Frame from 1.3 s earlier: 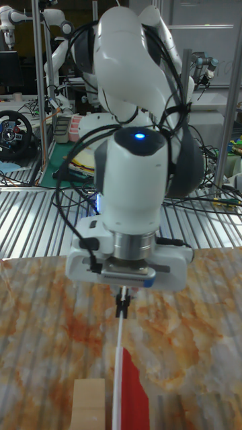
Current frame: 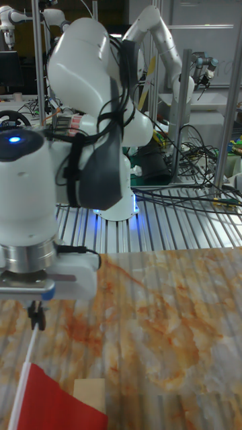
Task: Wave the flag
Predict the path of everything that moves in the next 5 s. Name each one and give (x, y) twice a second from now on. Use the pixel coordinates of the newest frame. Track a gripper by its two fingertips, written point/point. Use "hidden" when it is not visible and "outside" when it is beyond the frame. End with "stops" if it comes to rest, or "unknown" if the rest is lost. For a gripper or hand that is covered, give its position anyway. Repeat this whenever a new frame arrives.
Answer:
red flag on a white stick: (47, 410) (50, 408) (54, 406) (57, 404) (81, 398) (114, 388) (148, 377) (150, 375) (130, 380) (105, 378) (93, 375)
robot gripper: (34, 329)/(42, 330) (43, 328)/(50, 329) (51, 327)/(59, 328) (60, 326)/(67, 328) (90, 315)/(97, 316) (117, 308)/(124, 309) (143, 301)/(151, 302) (142, 300)/(149, 300) (123, 301)/(129, 302) (104, 298)/(111, 299) (96, 296)/(103, 297)

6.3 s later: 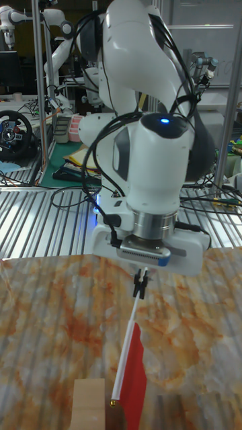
red flag on a white stick: (130, 370) (119, 375) (107, 380) (95, 385) (102, 383) (109, 381) (116, 379) (123, 381) (123, 383) (99, 387) (90, 390)
robot gripper: (135, 297)/(142, 299) (119, 299)/(126, 301) (104, 301)/(111, 303) (88, 303)/(96, 305) (106, 302)/(113, 303) (123, 300)/(130, 301) (141, 298)/(147, 299) (139, 299)/(146, 301) (133, 301)/(140, 303) (105, 304)/(113, 306) (89, 306)/(96, 308)

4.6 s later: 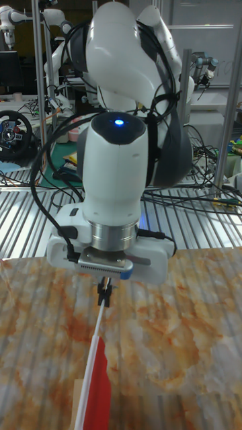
red flag on a white stick: (95, 387) (88, 390) (77, 399) (66, 409) (77, 416) (90, 421) (97, 424) (102, 424) (108, 423) (110, 423) (110, 424)
robot gripper: (100, 305)/(107, 306) (85, 306)/(93, 308) (69, 315)/(76, 317) (52, 326)/(60, 327) (67, 340)/(75, 342) (83, 352)/(90, 354) (88, 360)/(95, 361) (89, 362)/(96, 363) (90, 364)/(97, 365) (89, 365)/(99, 366) (86, 365)/(101, 366)

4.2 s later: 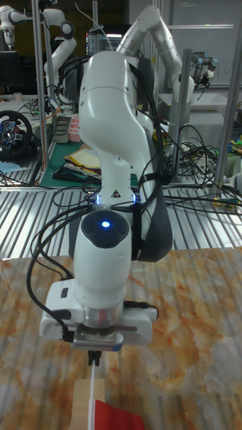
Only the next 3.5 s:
robot gripper: (90, 365)/(97, 365) (88, 365)/(100, 366) (85, 365)/(102, 366) (82, 366)/(105, 367) (80, 366)/(107, 367) (77, 366)/(110, 368) (74, 367)/(113, 368) (72, 367)/(115, 369)

